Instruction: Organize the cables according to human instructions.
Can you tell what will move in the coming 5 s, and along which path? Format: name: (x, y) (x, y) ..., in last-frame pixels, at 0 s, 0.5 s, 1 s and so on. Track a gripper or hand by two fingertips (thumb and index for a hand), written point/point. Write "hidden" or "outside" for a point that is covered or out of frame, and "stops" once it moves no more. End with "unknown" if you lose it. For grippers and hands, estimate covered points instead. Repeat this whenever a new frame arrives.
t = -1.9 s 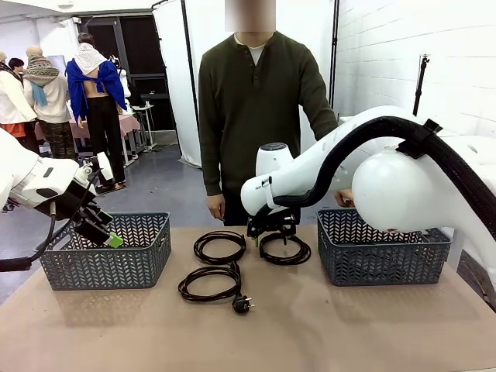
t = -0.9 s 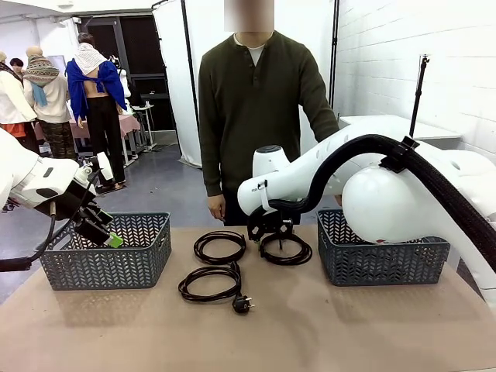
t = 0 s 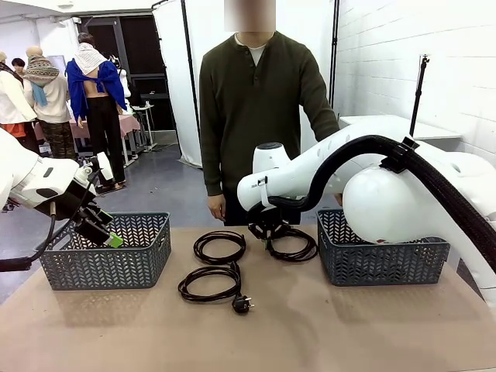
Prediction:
coiled black cable: (292, 245) (284, 233) (270, 211) (284, 203) (292, 199) (303, 196) (317, 194) (341, 196) (371, 205) (380, 210) (377, 210)
hand on the right: (341, 205)/(357, 208) (338, 204)/(352, 207) (331, 204)/(340, 205) (308, 211)/(313, 214) (300, 212)/(303, 215) (296, 212)/(298, 216) stops
robot's right gripper: (270, 247)/(267, 248) (262, 233)/(258, 233) (250, 217)/(247, 217) (275, 210)/(273, 212) (287, 209)/(286, 210) (286, 209)/(285, 210) (301, 203)/(300, 205) (342, 207)/(343, 209) (378, 222)/(379, 224) (385, 227)/(386, 229) (377, 222)/(378, 223)

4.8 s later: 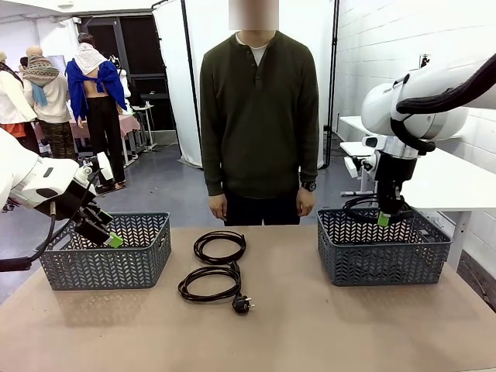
coiled black cable: (377, 210) (377, 211) (376, 211) (375, 217) (375, 244) (375, 255) stops
robot's right gripper: (381, 224)/(382, 226) (375, 221)/(376, 223) (376, 224)/(377, 225) (378, 226)/(379, 228) (377, 223)/(382, 231) (375, 214)/(383, 226) (374, 214)/(382, 226) (374, 214)/(382, 226) (374, 214)/(381, 225) (361, 199)/(359, 210) (339, 205)/(329, 219)

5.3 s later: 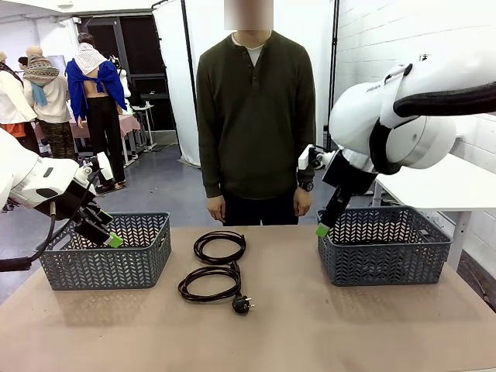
hand on the left: (223, 217)/(222, 222) (221, 218)/(221, 222) (217, 217)/(216, 222) (212, 216)/(212, 220) (194, 216)/(194, 221) (199, 217)/(199, 222) (215, 217)/(215, 222) (222, 216)/(221, 221) (226, 215)/(225, 219) stops
hand on the right: (295, 212)/(297, 216) (311, 210)/(317, 213) (327, 206)/(338, 209) (336, 204)/(352, 207) (339, 203)/(356, 207) (338, 203)/(356, 207) (338, 202)/(356, 207) (337, 201)/(355, 207) stops
robot's right gripper: (330, 217)/(320, 234) (324, 227)/(314, 244) (324, 226)/(314, 244) (324, 226)/(314, 244) (324, 226)/(314, 244) (324, 226)/(314, 244) (324, 226)/(313, 243) (302, 228)/(284, 241) (283, 235)/(257, 245) (277, 237)/(250, 246) (277, 236)/(251, 245)

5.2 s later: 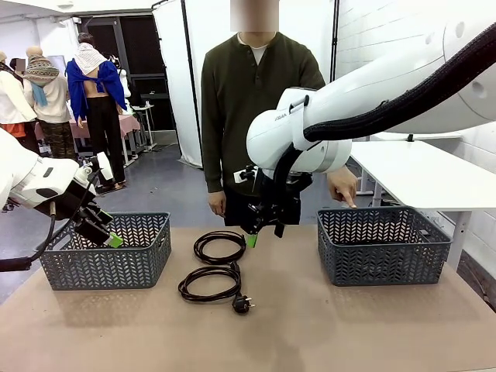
robot's right gripper: (277, 238)/(250, 246) (275, 247)/(243, 253) (265, 257)/(232, 258) (264, 259)/(231, 260) (264, 261)/(231, 262) (264, 269)/(231, 268) (262, 276)/(230, 276) (263, 278)/(231, 278) (266, 282)/(234, 282) (265, 284)/(233, 284) (267, 285)/(235, 287)

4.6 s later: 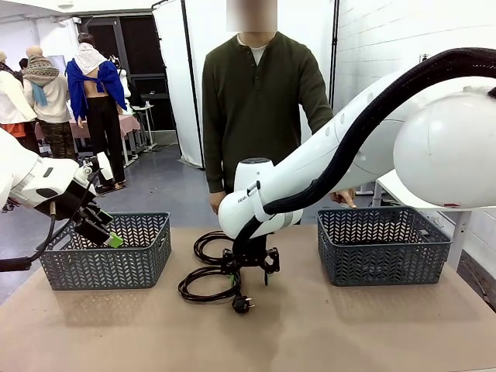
black power cord with plug: (215, 286) (215, 286) (224, 285) (228, 280) (231, 267) (234, 254) (263, 244) (281, 238) (283, 238) (289, 236) (334, 213)
hand on the right: (333, 199)/(355, 208) (333, 199)/(355, 208) (333, 199)/(355, 208) (333, 199)/(355, 207) (333, 199)/(354, 207) (332, 199)/(353, 206) (314, 202)/(323, 207) (301, 206)/(304, 209) (299, 208)/(301, 212) stops
robot's right gripper: (265, 284)/(233, 285) (266, 285)/(235, 287) (259, 286)/(242, 286) (249, 287)/(243, 287) (249, 281)/(244, 281) (256, 248)/(251, 248) (285, 223)/(281, 225) (291, 221)/(288, 223) (290, 220)/(286, 222) (297, 218)/(294, 220) (339, 195)/(337, 196)

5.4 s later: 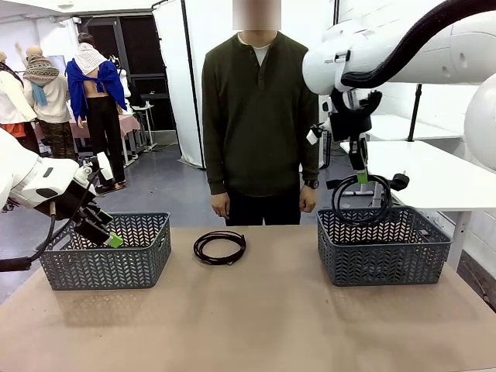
black power cord with plug: (365, 198) (369, 202) (367, 202) (369, 204) (372, 207) (373, 212) (371, 215) (368, 218) (368, 228) (368, 238) (367, 249)
robot's right gripper: (364, 182)/(364, 183) (370, 185)/(369, 187) (368, 187)/(367, 189) (368, 187)/(367, 189) (373, 192)/(373, 193) (374, 197)/(374, 198) (370, 200)/(370, 201) (369, 203)/(369, 205) (368, 199)/(367, 206) (370, 196)/(368, 206) (373, 202)/(370, 213)

